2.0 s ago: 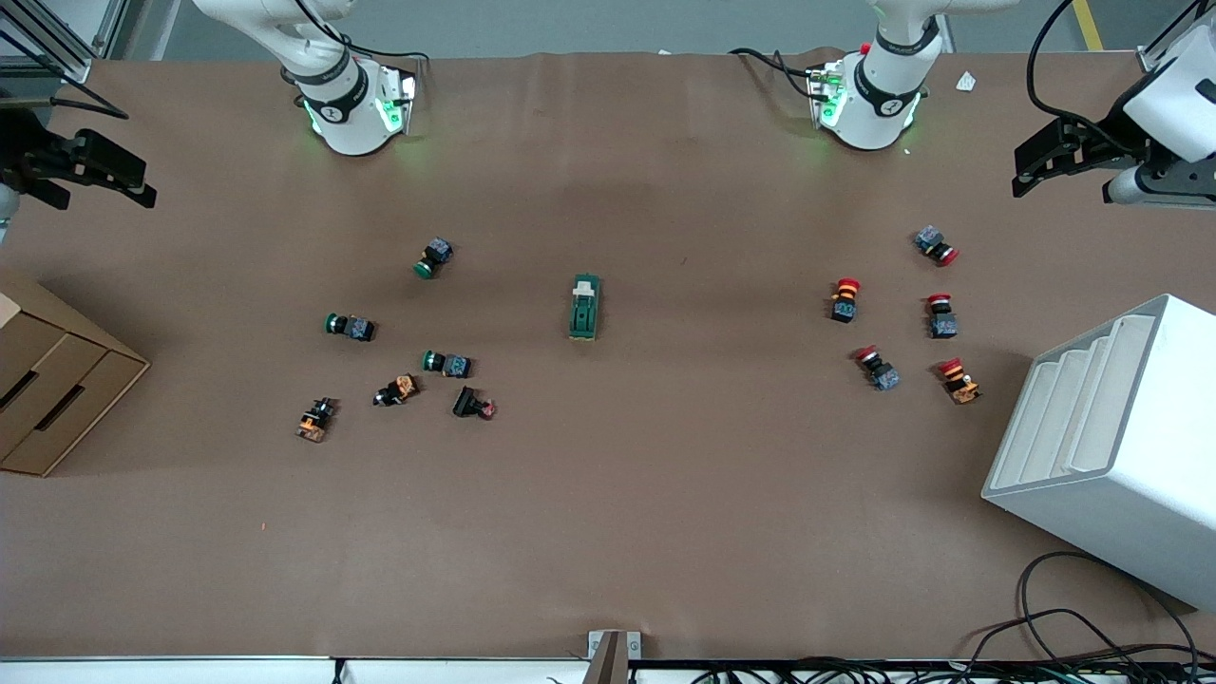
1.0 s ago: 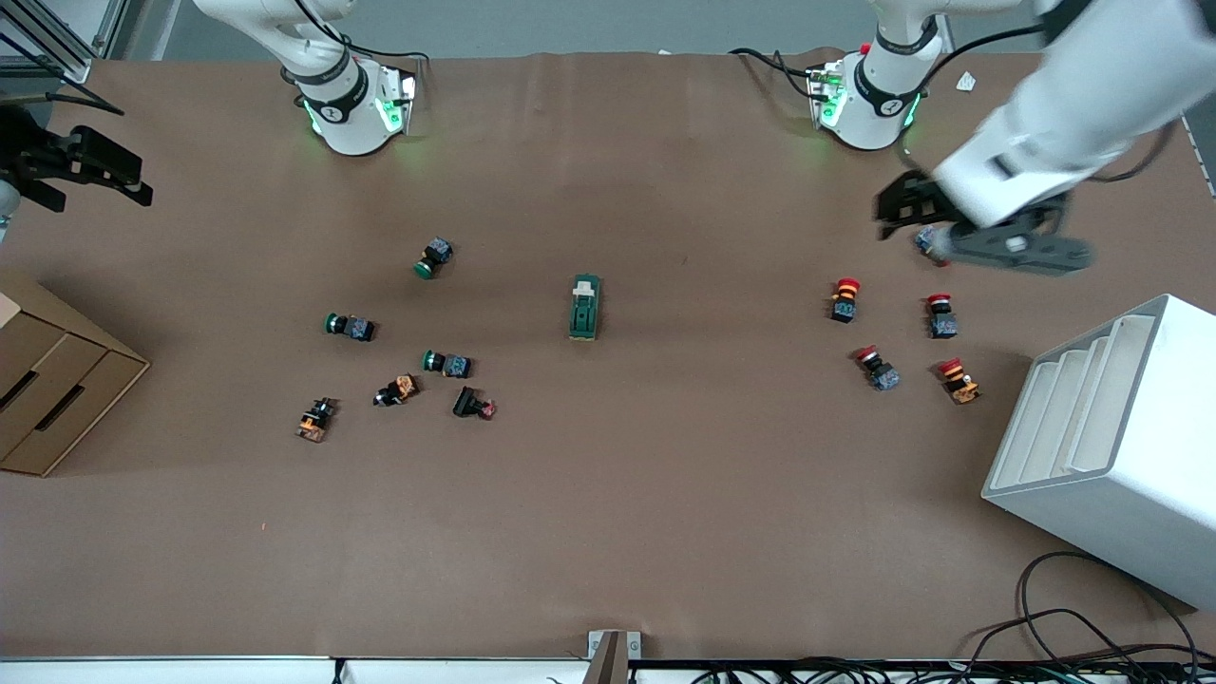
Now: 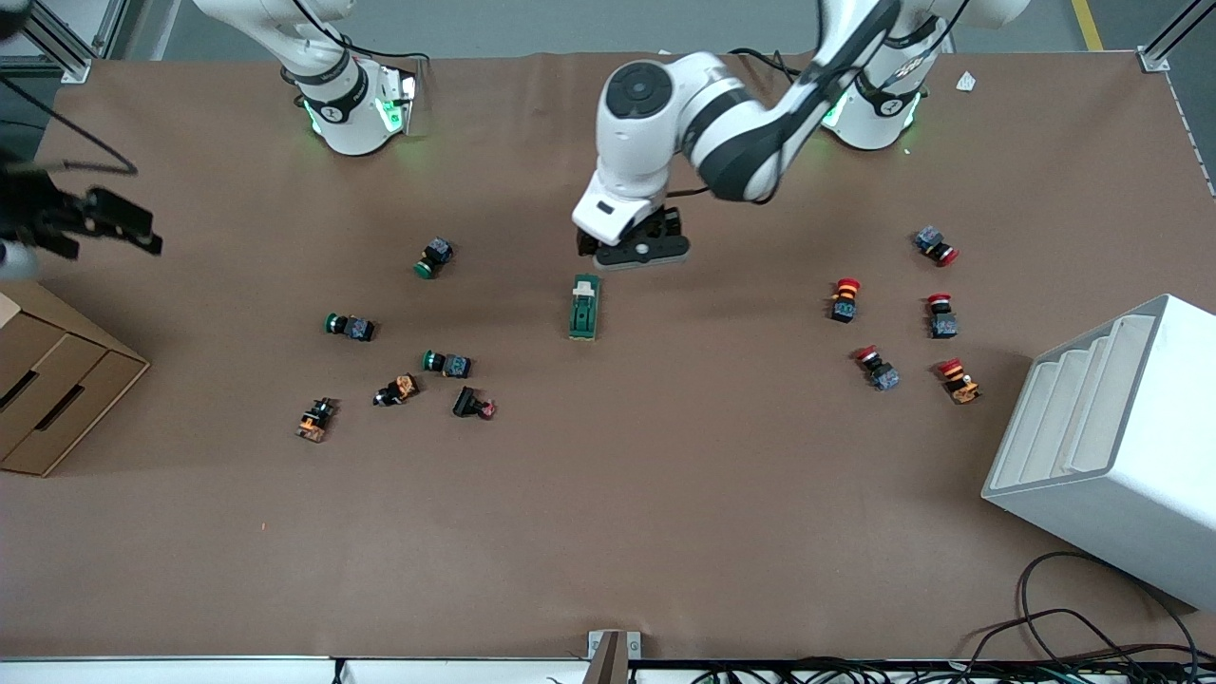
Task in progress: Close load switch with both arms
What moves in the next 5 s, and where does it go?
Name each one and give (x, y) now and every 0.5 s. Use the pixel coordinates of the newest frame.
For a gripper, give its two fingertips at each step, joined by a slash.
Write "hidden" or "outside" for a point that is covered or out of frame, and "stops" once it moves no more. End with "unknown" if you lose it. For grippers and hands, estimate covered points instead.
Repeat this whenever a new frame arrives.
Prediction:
robot's left gripper: (599, 262)/(654, 254) (573, 274)/(622, 269) (558, 261)/(605, 259) (566, 266)/(611, 264) (561, 268)/(606, 268) (563, 277)/(608, 279) stops
robot's right gripper: (81, 254)/(158, 250) (128, 334)/(196, 330) (226, 336)/(285, 345) (355, 336)/(406, 357) (444, 331)/(489, 354) (507, 323)/(545, 348) (543, 307)/(579, 332) (561, 290)/(596, 313) (574, 286)/(609, 309) (578, 288)/(611, 312) (577, 304)/(608, 331)

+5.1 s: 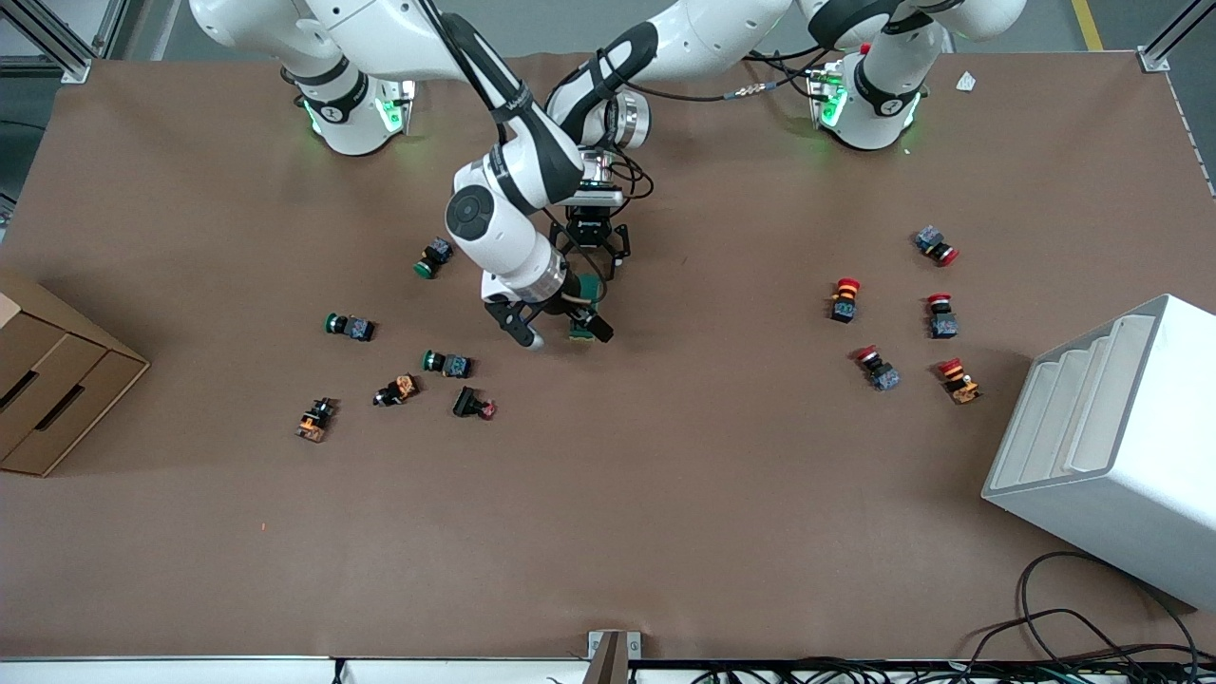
robot's left gripper: (566, 279)/(611, 280) (566, 279)/(611, 280) (566, 279)/(611, 280) (566, 279)/(611, 280) (566, 279)/(611, 280) (567, 277)/(611, 274) (559, 265)/(605, 257) (562, 264)/(617, 249) (678, 337)/(737, 310) (811, 359)/(877, 334) (943, 319)/(1020, 306)
robot's right gripper: (575, 309)/(607, 337) (575, 314)/(606, 343) (581, 325)/(612, 353) (582, 333)/(613, 362) (544, 355)/(580, 382) (403, 370)/(450, 385) (249, 359)/(309, 361) (131, 335)/(203, 334) (73, 323)/(150, 326) (81, 313)/(152, 316) (51, 283)/(127, 285)

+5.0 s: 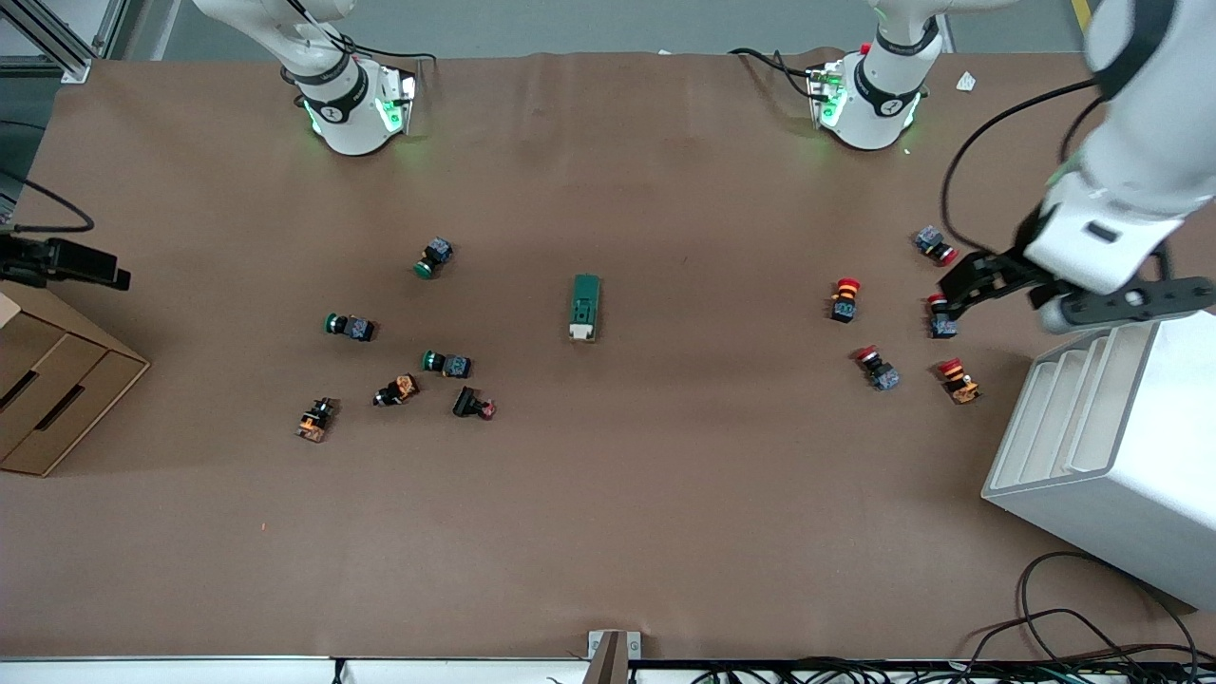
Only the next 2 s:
robot's left gripper: (952, 315)/(1030, 303) (1038, 244)/(1123, 241) (1028, 200)/(1112, 206) stops
robot's right gripper: (49, 280)/(126, 282) (47, 249)/(127, 251) (46, 212)/(127, 212) (56, 204)/(137, 203) (53, 204)/(133, 203)

